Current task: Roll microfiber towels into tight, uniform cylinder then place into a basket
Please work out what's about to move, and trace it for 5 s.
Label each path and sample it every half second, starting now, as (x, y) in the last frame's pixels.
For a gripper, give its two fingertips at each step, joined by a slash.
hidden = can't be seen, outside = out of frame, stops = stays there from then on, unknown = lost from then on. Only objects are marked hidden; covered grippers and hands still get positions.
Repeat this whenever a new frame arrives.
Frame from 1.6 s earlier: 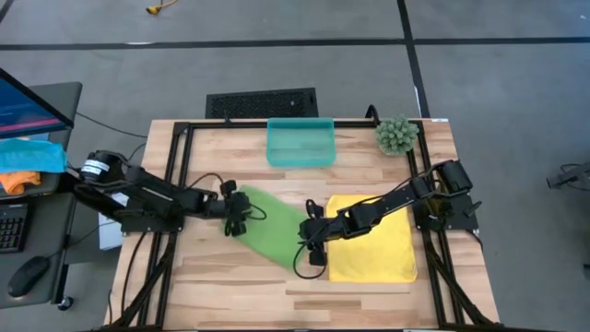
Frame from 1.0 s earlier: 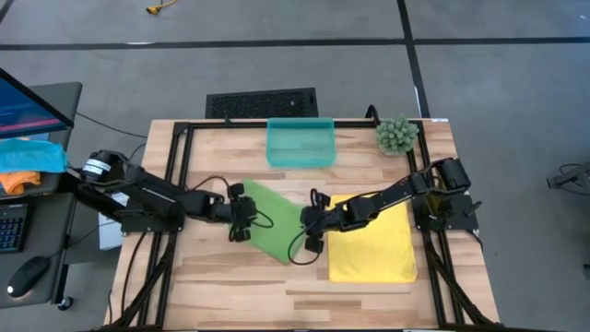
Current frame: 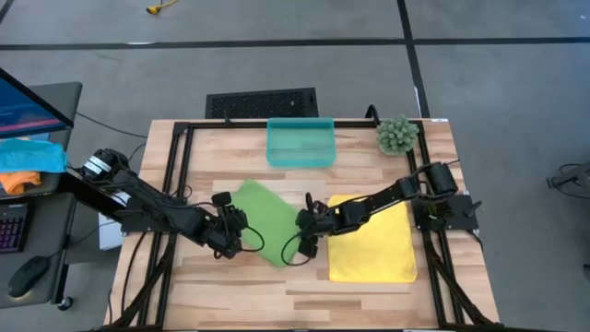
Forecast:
green microfiber towel: (268, 222) (268, 225) (267, 229) (268, 230) (273, 228) (276, 229) (280, 230) (281, 232) (272, 235) (263, 237) (261, 238)
robot's left gripper: (244, 213)/(246, 222) (249, 217)/(252, 226) (252, 207)/(256, 215) (251, 202)/(254, 208) (262, 200)/(266, 207) (277, 203)/(279, 211) (279, 231)/(280, 240) (279, 244)/(280, 253) (272, 250)/(272, 259) (251, 251)/(249, 260) (245, 251)/(243, 260)
robot's right gripper: (298, 238)/(301, 230) (292, 260)/(293, 251) (302, 248)/(304, 239) (307, 246)/(308, 241) (310, 243)/(311, 240) (311, 243)/(312, 239) (317, 240)/(318, 236) stops

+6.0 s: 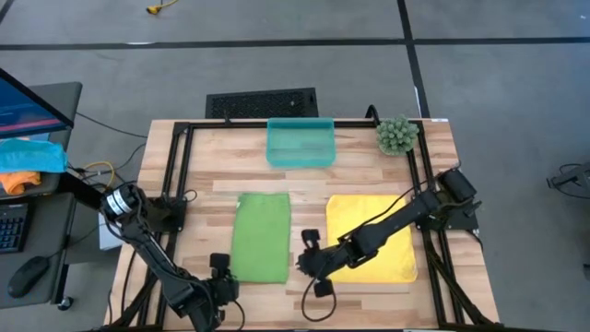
green microfiber towel: (261, 238) (262, 237) (263, 237) (264, 236) (265, 233) (265, 231) (268, 231) (266, 243) (269, 236) (270, 230) (270, 228)
robot's left gripper: (236, 277)/(236, 287) (240, 271)/(239, 280) (241, 272)/(241, 275) (250, 266)/(250, 267) (252, 264)/(252, 264) (248, 263)/(248, 263) (245, 263)/(245, 263) (237, 267)/(237, 267) (239, 237)/(239, 237) (244, 217)/(244, 217) (248, 210)/(248, 210)
robot's right gripper: (298, 270)/(297, 266) (292, 279)/(287, 267) (290, 287)/(283, 274) (291, 279)/(285, 268) (293, 279)/(287, 268) (292, 277)/(288, 269) (291, 273)/(291, 272) (288, 285)/(287, 285) (288, 253)/(288, 253) (293, 239)/(293, 238) (295, 226)/(295, 225)

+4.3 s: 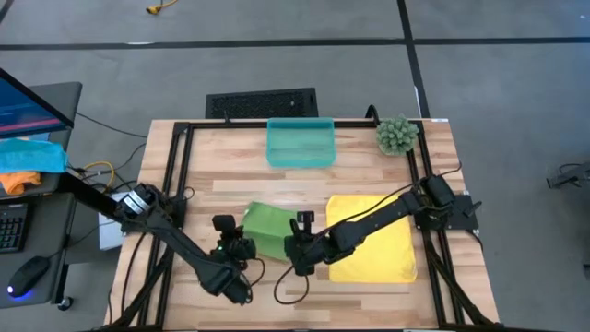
robot's left gripper: (240, 224)/(240, 224) (248, 210)/(248, 210) (248, 212)/(248, 212) (248, 208)/(249, 212) (246, 204)/(249, 212) (239, 212)/(241, 221) (235, 226)/(239, 233) (235, 225)/(239, 231) (241, 218)/(243, 222) (230, 214)/(230, 214) (222, 209)/(222, 209)
robot's right gripper: (291, 240)/(291, 240) (296, 229)/(296, 228) (295, 227)/(295, 226) (295, 225)/(295, 222) (295, 226)/(296, 222) (297, 230)/(300, 219) (282, 248)/(283, 238) (285, 248)/(285, 241) (289, 250)/(289, 243) (297, 255)/(297, 248) (321, 248)/(322, 240)

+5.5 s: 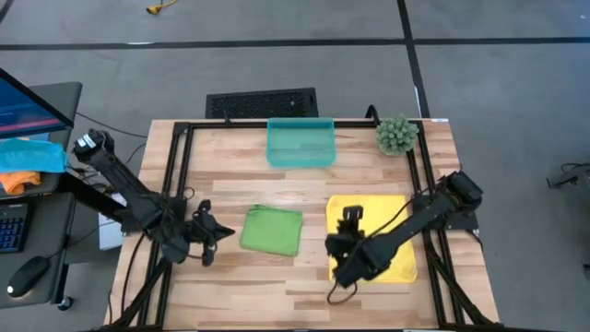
robot's left gripper: (235, 231)/(235, 231) (241, 224)/(241, 224) (240, 227)/(240, 230) (243, 231)/(242, 242) (248, 241)/(246, 252) (250, 238)/(250, 248) (249, 238)/(248, 249) (248, 238)/(247, 248) (247, 238)/(247, 248) (247, 239)/(248, 248) (246, 248)/(246, 249)
robot's right gripper: (338, 225)/(339, 218) (343, 211)/(345, 203) (320, 234)/(320, 227) (301, 246)/(300, 239) (294, 251)/(293, 244) (293, 256)/(292, 245) (293, 262)/(290, 249) (292, 258)/(291, 245) (293, 259)/(292, 247) (291, 258)/(291, 249) (290, 259)/(290, 259)

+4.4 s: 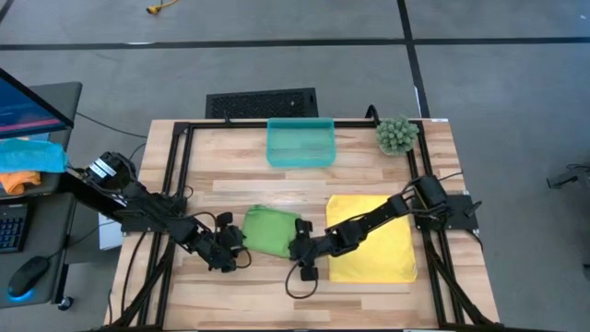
robot's left gripper: (247, 238)/(248, 248) (246, 248)/(246, 249) (246, 248)/(246, 250) (246, 245)/(247, 255) (248, 244)/(249, 257) (255, 246)/(254, 260) (258, 236)/(258, 249) (258, 236)/(258, 249) (262, 247)/(262, 252) (262, 252)/(262, 253) (262, 249)/(262, 259)
robot's right gripper: (291, 258)/(291, 247) (290, 259)/(290, 258) (292, 263)/(291, 259) (297, 268)/(295, 254) (294, 271)/(291, 257) (285, 266)/(283, 252) (273, 261)/(272, 249) (272, 252)/(272, 252) (270, 253)/(270, 252) (267, 253)/(267, 252) (263, 257)/(263, 257)

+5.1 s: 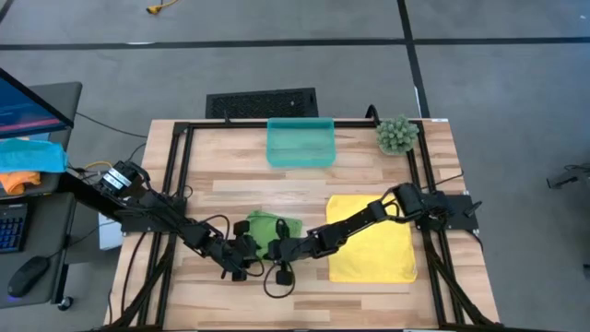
green microfiber towel: (273, 237) (273, 237) (272, 237) (272, 236) (272, 236) (270, 236) (265, 236) (262, 235) stops
robot's left gripper: (262, 249)/(261, 260) (266, 251)/(265, 262) (263, 241)/(263, 252) (261, 253)/(261, 256) (262, 253)/(262, 253) (255, 252)/(255, 252) (252, 257)/(252, 257) (251, 257)/(251, 257) (249, 255)/(249, 255) (250, 255)/(250, 255) (253, 252)/(253, 260)
robot's right gripper: (263, 258)/(263, 258) (265, 258)/(266, 257) (266, 259)/(266, 258) (266, 259)/(266, 258) (266, 259)/(266, 258) (266, 259)/(266, 258) (270, 259)/(270, 258) (276, 256)/(276, 255) (285, 247)/(285, 247) (293, 241)/(293, 240) (301, 230)/(301, 230)

